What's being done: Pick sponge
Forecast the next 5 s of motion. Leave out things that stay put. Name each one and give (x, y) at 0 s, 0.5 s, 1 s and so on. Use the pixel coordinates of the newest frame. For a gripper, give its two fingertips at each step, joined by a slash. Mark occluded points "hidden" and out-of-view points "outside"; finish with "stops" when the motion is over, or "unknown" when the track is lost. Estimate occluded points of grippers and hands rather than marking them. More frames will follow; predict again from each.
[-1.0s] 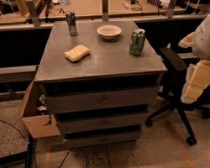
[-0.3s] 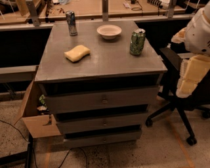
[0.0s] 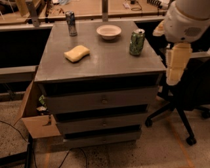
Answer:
robot gripper: (154, 34)/(171, 83) (126, 32)/(151, 71) (98, 33)/(127, 62) (88, 39)/(116, 64) (81, 37)/(109, 61) (72, 35)/(101, 57) (63, 34)/(92, 57) (62, 42)/(88, 61) (66, 50)/(88, 63) stops

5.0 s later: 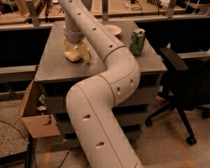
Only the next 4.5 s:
yellow sponge: (77, 53) (78, 54) (79, 55) (80, 55) (80, 55) (79, 54) (79, 54) (77, 44) (78, 40) (79, 37)
robot gripper: (66, 50)/(87, 63) (69, 51)/(87, 62) (71, 51)/(86, 62) (73, 52)/(85, 62) (73, 52)/(85, 62) (73, 52)/(84, 61) (73, 52)/(83, 61) (72, 40)/(80, 52) (72, 34)/(80, 49) (73, 30)/(80, 46)

